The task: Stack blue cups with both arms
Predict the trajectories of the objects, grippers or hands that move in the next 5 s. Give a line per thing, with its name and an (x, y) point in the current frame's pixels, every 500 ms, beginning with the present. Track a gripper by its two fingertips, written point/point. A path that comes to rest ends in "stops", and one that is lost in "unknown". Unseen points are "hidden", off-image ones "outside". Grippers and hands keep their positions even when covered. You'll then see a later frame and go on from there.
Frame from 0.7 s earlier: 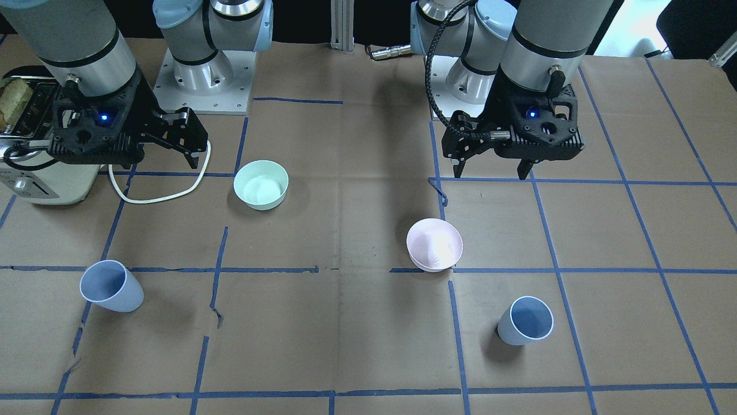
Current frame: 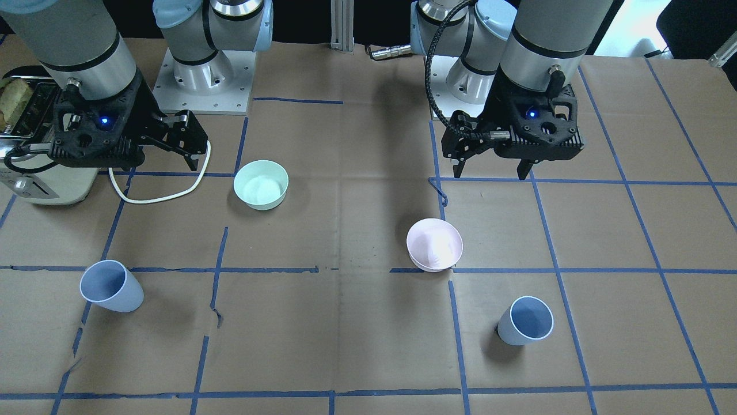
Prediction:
larger blue cup: (112, 286) (112, 286) (112, 286) (112, 286) (112, 286) (105, 269) (95, 246) (85, 224) (89, 217) (94, 213) (106, 214)
smaller blue cup: (525, 320) (525, 320) (525, 320) (525, 320) (525, 320) (523, 321) (520, 323) (516, 324) (453, 323) (380, 321) (349, 320)
robot's left gripper: (516, 176)/(457, 174) (516, 178)/(459, 176) (522, 194)/(465, 193) (536, 249)/(483, 249) (539, 302)/(490, 303) (527, 317)/(481, 318) (515, 319)/(483, 320) (501, 320)/(498, 320) (465, 324)/(463, 325) (360, 320)/(358, 321) (332, 311)/(327, 311)
robot's right gripper: (193, 169)/(132, 168) (144, 204)/(82, 204) (72, 247)/(9, 252) (77, 270)/(21, 275) (107, 273)/(59, 278) (100, 276)/(75, 278) (68, 282)/(66, 283) (53, 229)/(50, 230) (58, 209)/(55, 209) (64, 209)/(62, 209) (70, 210)/(68, 210)

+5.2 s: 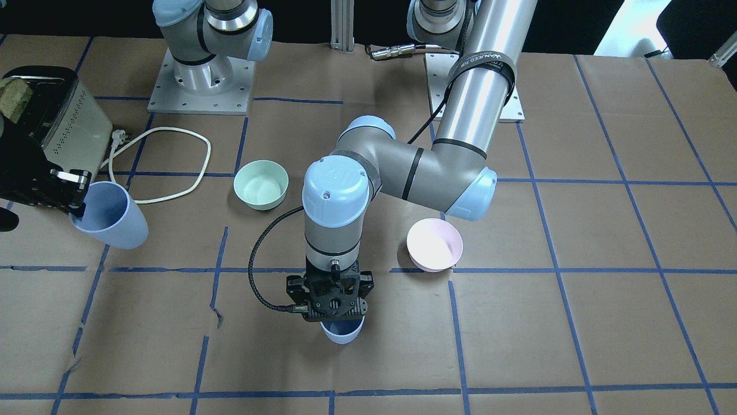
larger blue cup: (111, 214) (137, 220) (200, 244) (266, 269) (319, 286) (352, 293) (350, 300) (347, 307) (344, 314) stops
robot's left gripper: (336, 309)/(320, 311) (365, 292)/(313, 293) (429, 231)/(373, 225) (502, 182)/(444, 178) (520, 169)/(463, 166) stops
robot's right gripper: (81, 211)/(78, 211) (111, 215)/(108, 215) (170, 235)/(167, 234) (248, 262)/(245, 262) (309, 274)/(307, 273) (329, 280)/(326, 280) (329, 290)/(327, 289) (329, 301)/(326, 300) (329, 314)/(305, 307) (293, 274)/(235, 261) (221, 200)/(163, 191)

